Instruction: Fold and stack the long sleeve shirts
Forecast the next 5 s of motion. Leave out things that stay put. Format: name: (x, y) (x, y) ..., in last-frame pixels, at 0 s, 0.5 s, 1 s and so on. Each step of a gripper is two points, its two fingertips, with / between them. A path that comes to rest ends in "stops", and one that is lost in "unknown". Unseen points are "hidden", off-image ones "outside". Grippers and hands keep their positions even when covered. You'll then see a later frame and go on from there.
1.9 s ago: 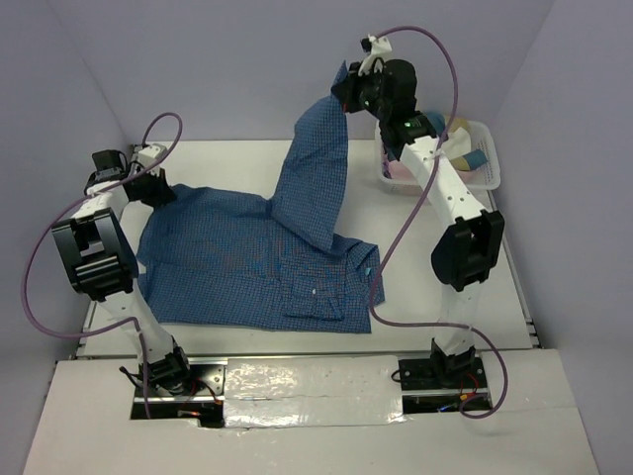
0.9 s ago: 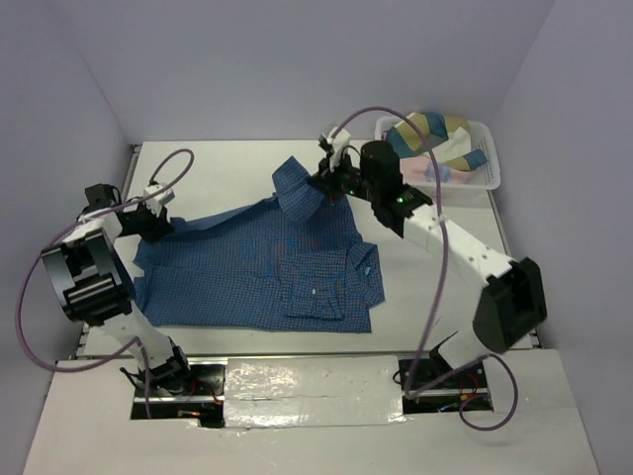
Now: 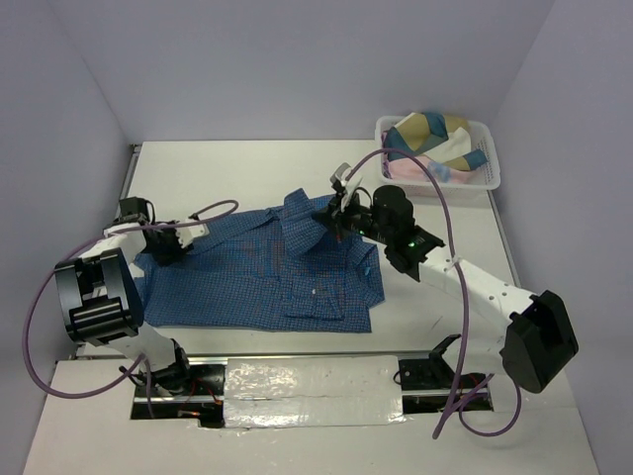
robot's left gripper: (177, 250)/(180, 258) (168, 239)/(168, 239) (158, 232)/(158, 232) (156, 241)/(156, 241) (153, 242)/(153, 242) (158, 256)/(158, 256) (158, 223)/(167, 248) (304, 247)/(300, 276) (327, 275)/(315, 303) (326, 295)/(325, 296) (311, 265)/(311, 265)
robot's right gripper: (312, 214)/(312, 214) (338, 204)/(338, 204) (350, 223)/(350, 223) (351, 246)/(351, 246) (344, 261)/(344, 261) (349, 258)/(349, 258) (332, 293)/(332, 293) (335, 308)/(335, 308) (329, 304)/(329, 304) (330, 301)/(330, 301) (333, 293)/(346, 278)

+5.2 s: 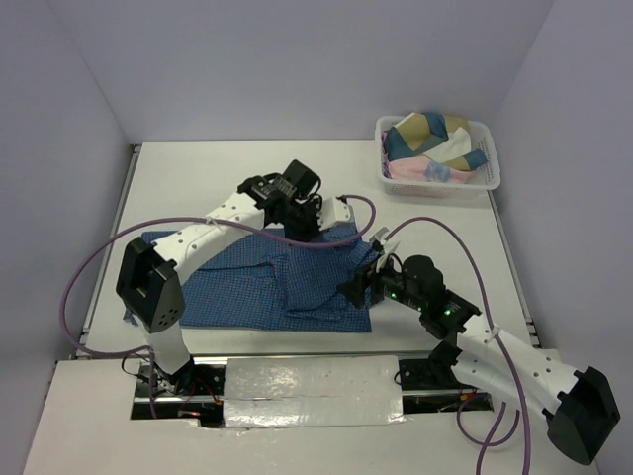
robot's left gripper: (309, 241)/(309, 241) (298, 215)/(298, 215) (307, 203)/(307, 203) (307, 198)/(307, 198) (302, 239)/(302, 239) (307, 259)/(310, 266) (304, 271)/(312, 300) (301, 241)/(305, 268) (303, 270)/(304, 273) (312, 289)/(312, 293) (318, 258)/(321, 283)
robot's right gripper: (337, 286)/(353, 271) (338, 286)/(354, 276) (332, 281)/(349, 276) (332, 279)/(348, 277) (340, 270)/(358, 269) (350, 272)/(368, 272) (347, 277)/(367, 276) (347, 273)/(359, 272) (348, 271)/(356, 270) (352, 271)/(359, 271) (351, 267)/(361, 268)

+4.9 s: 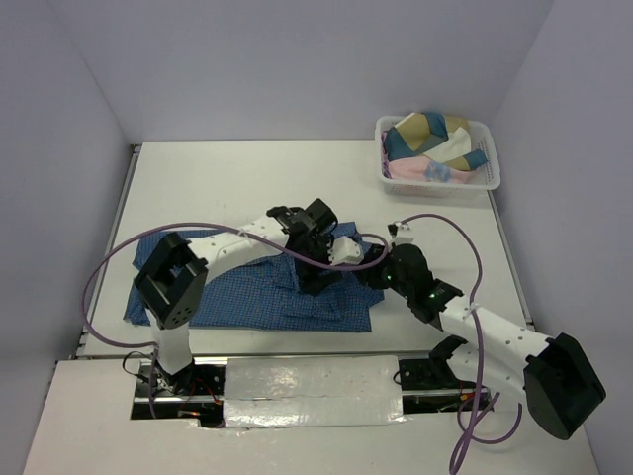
blue checked long sleeve shirt: (257, 278) (257, 278) (257, 278) (257, 278) (257, 278) (257, 278) (257, 278) (257, 279) (247, 275) (237, 256) (237, 244)
robot's left gripper: (314, 273)/(317, 295) (302, 264)/(304, 282) (301, 276)/(301, 297) (288, 242)/(292, 265) (285, 252)/(287, 275) (213, 215)/(228, 232) (154, 227)/(176, 233) (156, 227)/(177, 233) (135, 245)/(156, 251) (122, 265)/(143, 270) (132, 277)/(154, 283)
robot's right gripper: (353, 268)/(362, 268) (336, 279)/(348, 282) (337, 280)/(337, 280) (339, 277)/(339, 277) (336, 290)/(351, 293) (351, 248)/(371, 252) (362, 259)/(380, 264) (367, 295)/(383, 299) (355, 292)/(356, 292) (327, 216)/(328, 216) (323, 185)/(337, 188)

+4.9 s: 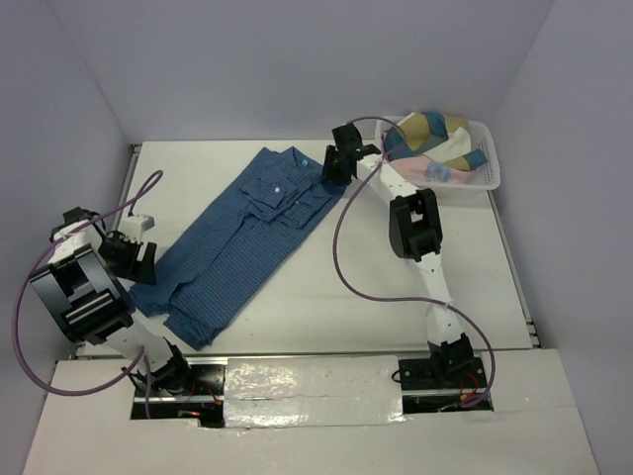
blue checked long sleeve shirt: (237, 244) (237, 244) (237, 244) (235, 244) (258, 230) (264, 233) (265, 234) (265, 234) (265, 234) (268, 236) (274, 236)
robot's left gripper: (133, 275)/(155, 281) (129, 275)/(151, 281) (121, 265)/(145, 272) (137, 277)/(153, 283) (187, 278)/(196, 291) (197, 273)/(210, 297) (174, 196)/(189, 220) (198, 283)/(192, 306) (205, 294)/(193, 315) (211, 310)/(211, 310) (228, 307)/(228, 307)
robot's right gripper: (321, 182)/(332, 185) (321, 169)/(340, 171) (324, 213)/(342, 219) (315, 206)/(320, 209) (306, 165)/(315, 170) (315, 187)/(333, 190) (309, 282)/(333, 279) (293, 317)/(314, 316) (280, 314)/(298, 316) (302, 315)/(302, 315) (319, 319)/(319, 319)

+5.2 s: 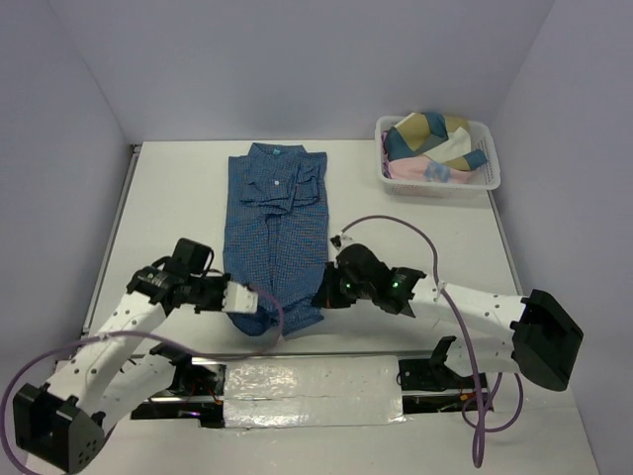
blue checked long sleeve shirt: (276, 236) (278, 221) (277, 209) (277, 206) (283, 199) stops
robot's left gripper: (228, 299)/(228, 299) (237, 257)/(237, 257) (229, 219)/(229, 219) (231, 214)/(231, 215) (227, 193)/(241, 208) (222, 159)/(238, 172) (253, 215)/(265, 228) (249, 232)/(261, 244) (247, 206)/(256, 225) (240, 245)/(241, 268) (244, 241)/(245, 262)
robot's right gripper: (314, 302)/(314, 302) (315, 261)/(315, 261) (312, 222)/(312, 222) (313, 213)/(317, 215) (313, 187)/(325, 191) (319, 177)/(337, 179) (310, 203)/(313, 204) (296, 184)/(298, 185) (303, 151)/(320, 156) (329, 222)/(349, 226) (322, 234)/(339, 240)

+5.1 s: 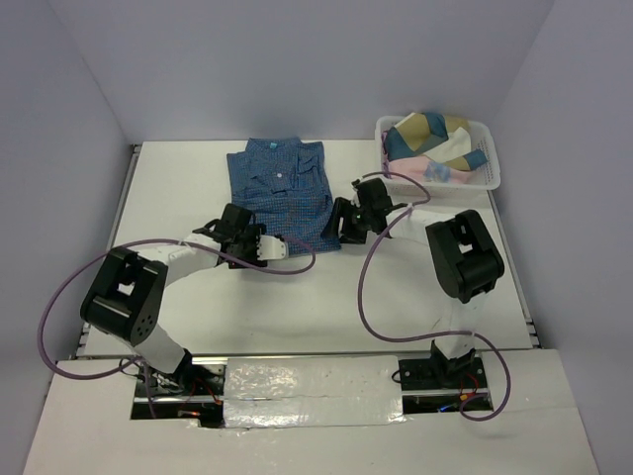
blue checked long sleeve shirt: (282, 199) (286, 203) (290, 250) (286, 277) (286, 264) (287, 249) (285, 245) (285, 245) (272, 248) (240, 246) (200, 241)
robot's left gripper: (244, 238)/(245, 260) (244, 250)/(244, 250) (223, 282)/(223, 282) (232, 268)/(232, 268) (243, 228)/(243, 228) (244, 214)/(248, 219) (221, 180)/(242, 197) (261, 215)/(276, 236) (248, 240)/(263, 258) (175, 250)/(198, 261) (119, 242)/(146, 254)
robot's right gripper: (322, 236)/(339, 241) (329, 256)/(329, 256) (322, 305)/(322, 305) (334, 303)/(334, 303) (344, 250)/(344, 250) (338, 226)/(341, 227) (340, 192)/(352, 195) (319, 234)/(331, 234) (315, 253)/(326, 254) (270, 262)/(282, 262) (276, 247)/(289, 246)

